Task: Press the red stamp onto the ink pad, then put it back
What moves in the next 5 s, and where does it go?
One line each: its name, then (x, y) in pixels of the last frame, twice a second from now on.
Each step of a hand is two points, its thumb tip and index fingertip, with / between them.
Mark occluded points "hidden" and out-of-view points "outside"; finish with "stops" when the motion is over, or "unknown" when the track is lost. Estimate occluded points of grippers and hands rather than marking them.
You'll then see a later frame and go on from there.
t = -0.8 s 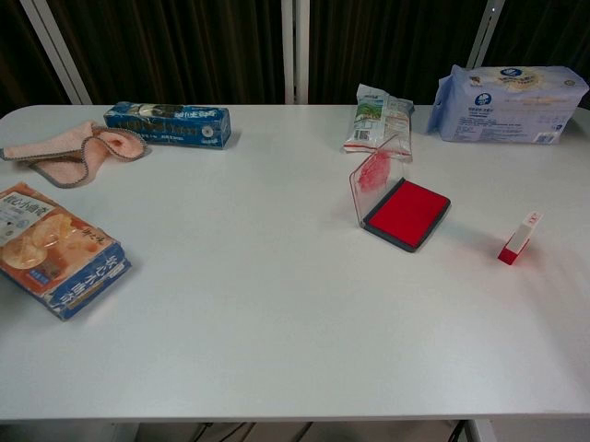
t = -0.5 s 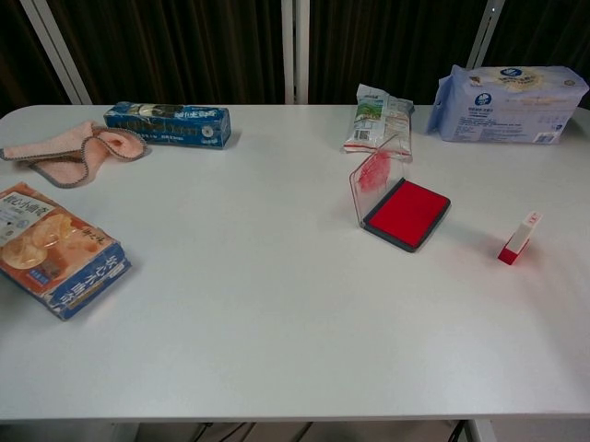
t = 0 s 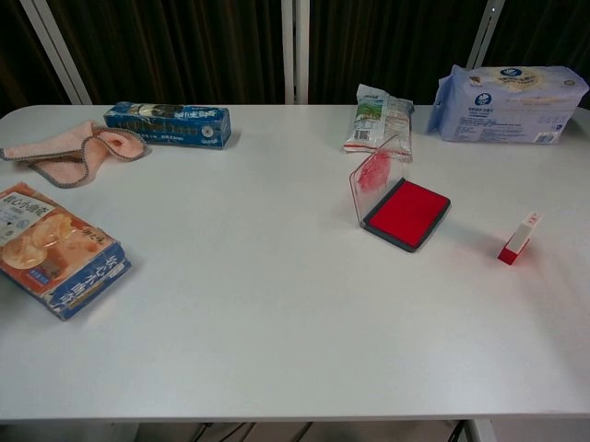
red and white stamp: (520, 239) (520, 239) (520, 239) (520, 239) (519, 238) (517, 234) (518, 223) (495, 199) (459, 193) (427, 187) (418, 196)
five-fingered robot hand: outside outside (578, 235)/(523, 191) (551, 236)/(509, 205) (530, 239)/(506, 217) (526, 237)/(512, 221) (522, 229)/(515, 214) (497, 207)/(493, 190) (456, 198)/(449, 182) (421, 189)/(412, 175) (411, 198)/(402, 183)

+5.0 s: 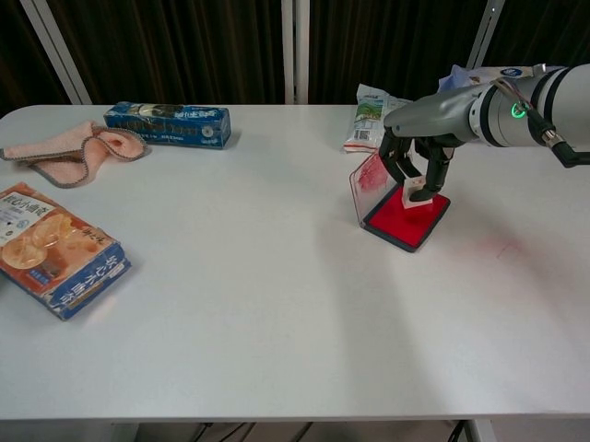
red and white stamp: (418, 196) (414, 202) (413, 201) (418, 195) (464, 184) (497, 221) (511, 239) (512, 242) (509, 239) stops
five-fingered robot hand: (411, 198)/(402, 183) (408, 204)/(400, 190) (406, 204)/(398, 190) (411, 199)/(403, 185) (457, 187)/(451, 172) (492, 224)/(485, 209) (507, 242)/(499, 227) (510, 245)/(501, 232) (510, 241)/(493, 233) (517, 239)/(475, 217) (525, 241)/(475, 214)

